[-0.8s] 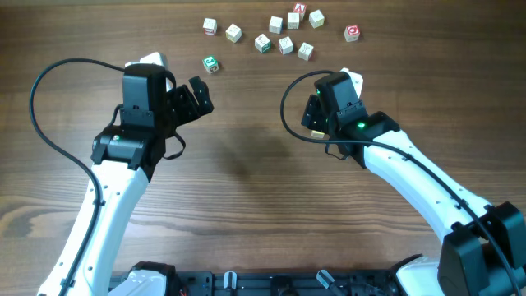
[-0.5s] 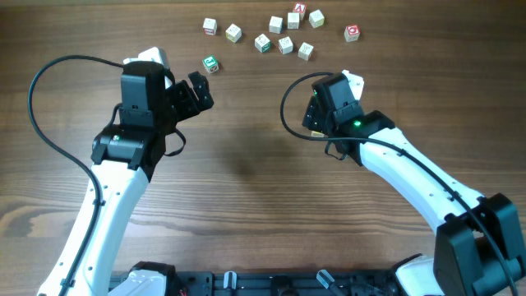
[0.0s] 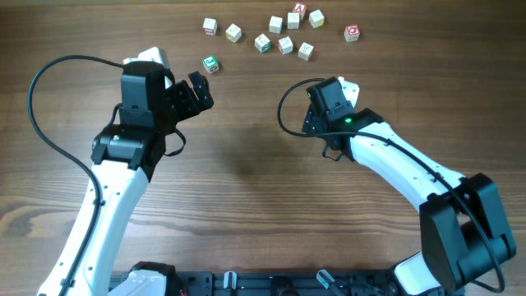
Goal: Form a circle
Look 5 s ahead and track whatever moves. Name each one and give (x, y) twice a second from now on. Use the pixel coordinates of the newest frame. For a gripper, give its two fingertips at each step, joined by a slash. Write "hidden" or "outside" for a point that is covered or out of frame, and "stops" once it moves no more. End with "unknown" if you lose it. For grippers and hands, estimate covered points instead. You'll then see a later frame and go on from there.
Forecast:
left gripper: (157, 71)/(194, 74) (134, 89)/(192, 88) (130, 125)/(187, 125) (153, 94)/(200, 94) (193, 64)/(223, 68) (195, 67)/(224, 72) (195, 70)/(224, 76) (195, 70)/(224, 76) (195, 70)/(224, 76) (195, 70)/(224, 76) (161, 79)/(198, 84)
right gripper: (312, 111)/(336, 103) (390, 76)/(436, 67) (459, 97)/(524, 118) (395, 87)/(441, 81) (373, 64)/(395, 68) (326, 66)/(328, 86) (318, 81)/(320, 103) (316, 84)/(318, 106) (314, 85)/(316, 107) (315, 77)/(317, 99) (329, 63)/(341, 84)

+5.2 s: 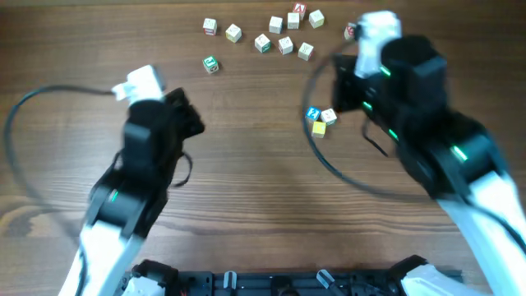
left gripper: (138, 86)/(181, 89) (116, 118)/(177, 119) (116, 118)/(177, 119) (116, 118)/(177, 119) (116, 118)/(177, 119) (116, 118)/(177, 119) (116, 118)/(177, 119) (115, 119)/(175, 120) (112, 131)/(165, 126) (128, 153)/(174, 147) (139, 155)/(185, 155)
right gripper: (339, 58)/(358, 78) (432, 73)/(503, 81) (400, 65)/(457, 55) (420, 73)/(478, 77) (433, 90)/(491, 103) (419, 135)/(472, 142) (404, 146)/(451, 154) stops

